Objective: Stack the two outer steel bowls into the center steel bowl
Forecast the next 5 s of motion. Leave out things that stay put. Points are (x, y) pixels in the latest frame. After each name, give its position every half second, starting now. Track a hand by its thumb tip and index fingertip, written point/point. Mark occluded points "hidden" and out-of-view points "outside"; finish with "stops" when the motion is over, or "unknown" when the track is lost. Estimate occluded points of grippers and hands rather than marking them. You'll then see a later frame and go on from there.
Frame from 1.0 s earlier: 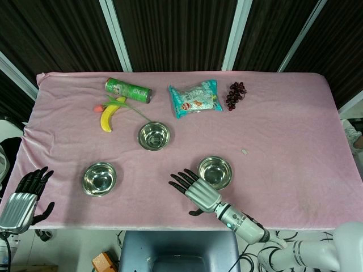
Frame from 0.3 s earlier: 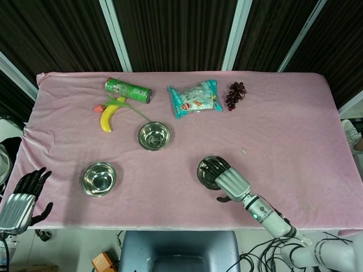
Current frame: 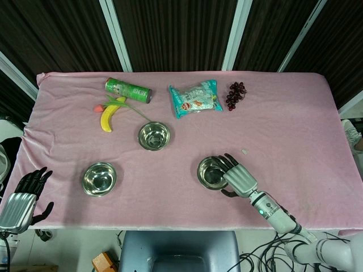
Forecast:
steel bowl: (214, 173) (225, 167) (202, 139) (169, 127) (155, 133) (153, 136) stops
steel bowl: (99, 179) (99, 179) (99, 179) (99, 179) (99, 179) (99, 179) (99, 179) (99, 179) (100, 177) (106, 164) (116, 140)
left robot hand: (52, 203)/(52, 171) (52, 204)/(51, 172) (48, 202)/(47, 170) (44, 200)/(42, 168) (44, 201)/(42, 169) (57, 204)/(58, 172) (80, 203)/(82, 175) (95, 199)/(95, 178) (96, 194)/(96, 183) (99, 179)/(98, 172) (110, 155)/(110, 148)
right robot hand: (222, 190)/(213, 164) (218, 180)/(214, 165) (196, 152)/(192, 142) (161, 140)/(155, 128) (146, 146)/(140, 135) (166, 160)/(153, 140) (232, 184)/(225, 155) (290, 207)/(293, 174) (293, 209)/(296, 175) (296, 209)/(299, 175) (304, 208)/(307, 175)

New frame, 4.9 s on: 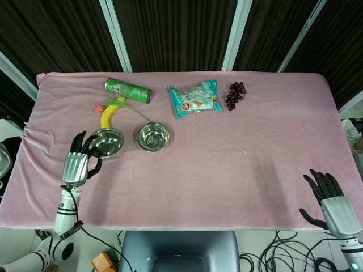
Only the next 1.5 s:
steel bowl: (106, 143) (143, 132) (153, 136) (153, 137)
left robot hand: (100, 159)/(100, 152) (137, 145)/(137, 137) (147, 153)/(149, 131) (109, 175)/(113, 147)
right robot hand: (301, 209)/(304, 175) (312, 206)/(316, 173) (318, 208)/(323, 173) (313, 207)/(320, 173)

